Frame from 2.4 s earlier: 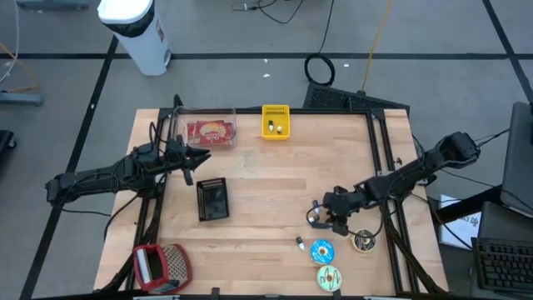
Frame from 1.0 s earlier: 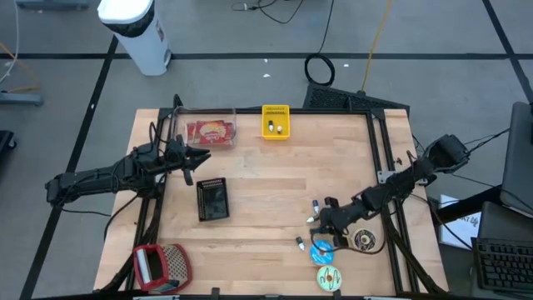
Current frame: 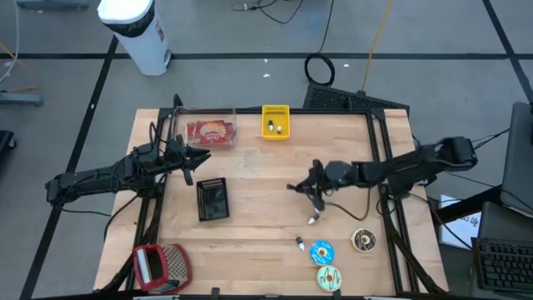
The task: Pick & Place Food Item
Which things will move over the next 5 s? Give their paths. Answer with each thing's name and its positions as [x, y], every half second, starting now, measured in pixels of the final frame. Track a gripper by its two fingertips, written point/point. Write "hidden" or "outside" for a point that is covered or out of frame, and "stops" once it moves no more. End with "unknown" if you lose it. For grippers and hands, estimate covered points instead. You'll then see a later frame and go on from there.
small dark bottle with white cap: [291, 187] [277, 146] [272, 121] [274, 115] [275, 116] [276, 116] [276, 117] [277, 118] stops
robot's right gripper: [296, 190]/[296, 187] [279, 153]/[279, 150] [274, 117]/[275, 114] [275, 118]/[276, 115] [277, 118]/[279, 116] [279, 118]/[280, 116] [280, 120]/[281, 118] [280, 120]/[282, 118] [280, 120]/[282, 117] [278, 121]/[282, 116] [273, 144]/[274, 138]

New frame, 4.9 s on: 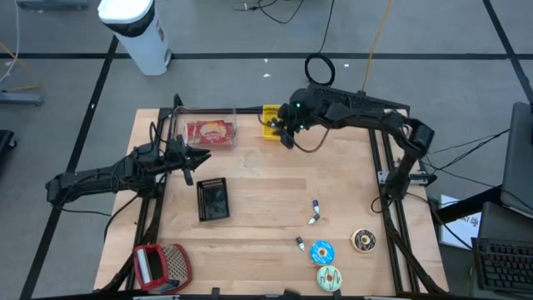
small dark bottle with white cap: [313, 219] [313, 219] [313, 219] hidden hidden hidden [330, 231] [316, 237] stops
robot's right gripper: [272, 133]/[273, 127] [296, 181]/[296, 174] [314, 207]/[316, 200] [315, 223]/[316, 218] [325, 220]/[326, 214] [332, 218]/[330, 211] [334, 226]/[330, 219] [326, 227]/[323, 220] [313, 215]/[313, 207] [314, 207]/[316, 201] [312, 208]/[314, 202]

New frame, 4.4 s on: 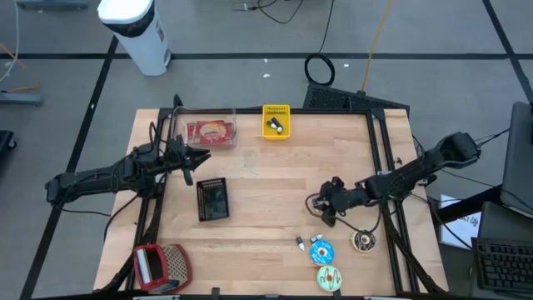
small dark bottle with white cap: [316, 205] [315, 205] [310, 201] [298, 182] [285, 154] [274, 123] [276, 120] stops
robot's right gripper: [313, 207]/[315, 200] [312, 208]/[314, 201] [310, 205]/[311, 202] [293, 184]/[294, 182] [281, 155]/[282, 152] [274, 126]/[275, 123] [276, 117]/[278, 115] [276, 117]/[278, 114] [277, 119]/[282, 113] [275, 150]/[277, 141] [298, 216]/[296, 205]

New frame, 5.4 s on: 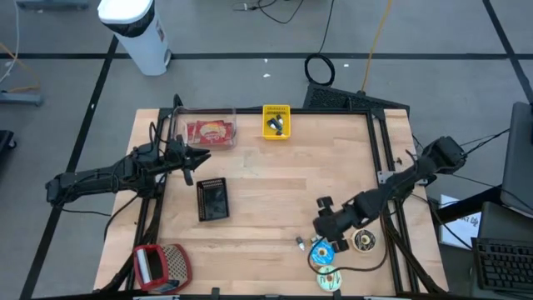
small dark bottle with white cap: [316, 238] [316, 238] [314, 238] [305, 219] [295, 196] [284, 173] [278, 138] [272, 122] [273, 125] stops
robot's right gripper: [320, 235]/[317, 225] [317, 239]/[314, 230] [316, 240]/[313, 232] [310, 232]/[309, 229] [295, 212]/[295, 208] [284, 175]/[284, 172] [277, 140]/[278, 138] [272, 123]/[273, 120] [272, 128]/[274, 126] stops

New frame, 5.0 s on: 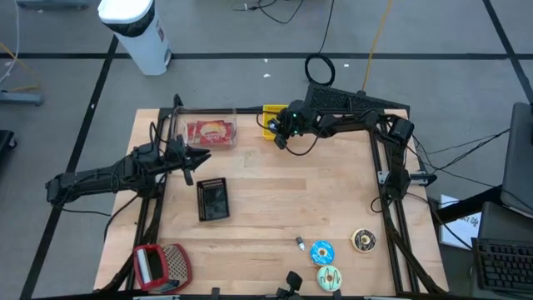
small dark bottle with white cap: [300, 243] [300, 243] [300, 243] [300, 243] [300, 243] [300, 243] [300, 243] [299, 241] [296, 237] [294, 232] [293, 230]
robot's right gripper: [271, 130]/[273, 128] [272, 131]/[274, 129] [272, 131]/[274, 129] [272, 131]/[274, 129] [272, 132]/[274, 128] [269, 134]/[272, 128] [271, 188]/[270, 180] [298, 240]/[294, 228] [303, 248]/[296, 233] [298, 239]/[291, 225] [295, 228]/[292, 218]

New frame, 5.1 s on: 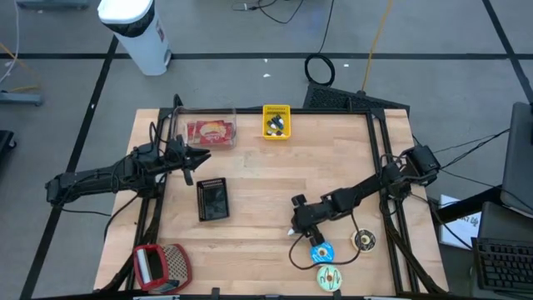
small dark bottle with white cap: [293, 230] [291, 229] [286, 227] [280, 199] [274, 170] [279, 131] [278, 121] [276, 125] stops
robot's right gripper: [295, 229]/[292, 220] [293, 230]/[291, 225] [287, 229]/[286, 225] [280, 214]/[279, 210] [273, 174]/[273, 171] [280, 129]/[281, 126] [276, 122]/[277, 119] [277, 129]/[279, 126] [277, 130]/[279, 127] [280, 132]/[284, 126] [311, 175]/[313, 168]

